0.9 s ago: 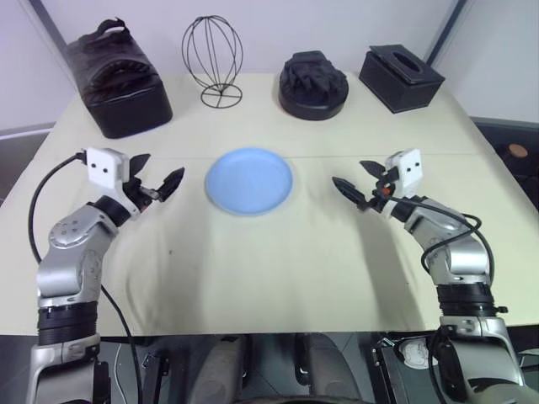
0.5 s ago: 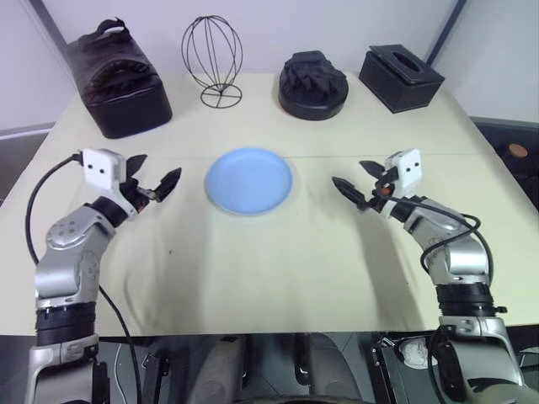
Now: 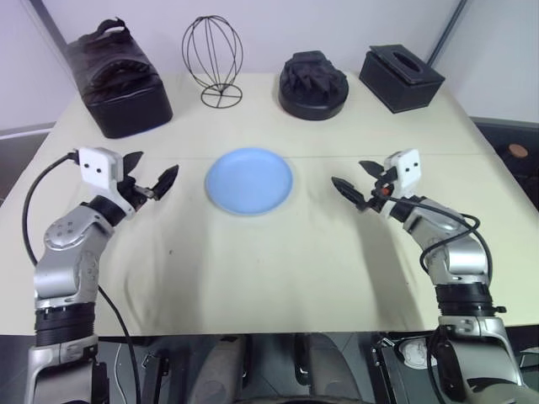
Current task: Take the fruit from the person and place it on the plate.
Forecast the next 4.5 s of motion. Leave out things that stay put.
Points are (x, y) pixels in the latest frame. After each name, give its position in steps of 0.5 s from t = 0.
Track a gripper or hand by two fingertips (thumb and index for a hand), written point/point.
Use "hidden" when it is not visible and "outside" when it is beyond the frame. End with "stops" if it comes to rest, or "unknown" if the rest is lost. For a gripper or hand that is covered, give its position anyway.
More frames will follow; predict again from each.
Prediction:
orange fruit: hidden hidden (376, 83) (339, 114) (339, 114) (344, 115) (347, 115) (346, 117) (268, 162) (254, 171)
left gripper: (143, 151)/(179, 165) (142, 153)/(178, 166) (142, 154)/(178, 167) (141, 153)/(177, 167) (190, 148)/(214, 173) (222, 148)/(239, 180) (222, 153)/(240, 185) (222, 157)/(241, 189) (193, 183)/(214, 210) (176, 174)/(204, 199)
right gripper: (358, 162)/(331, 177) (357, 159)/(330, 175) (357, 158)/(329, 175) (357, 158)/(329, 175) (374, 145)/(342, 163) (381, 121)/(345, 140) (368, 110)/(333, 127) (353, 103)/(319, 119) (273, 148)/(245, 168) (264, 146)/(240, 164)
person's hand: outside outside (385, 64)/(338, 77) (349, 93)/(304, 107) (349, 94)/(304, 108) (351, 94)/(306, 110) (349, 95)/(308, 111) (347, 88)/(323, 101) (515, 161)/(504, 142) (526, 167)/(524, 151)

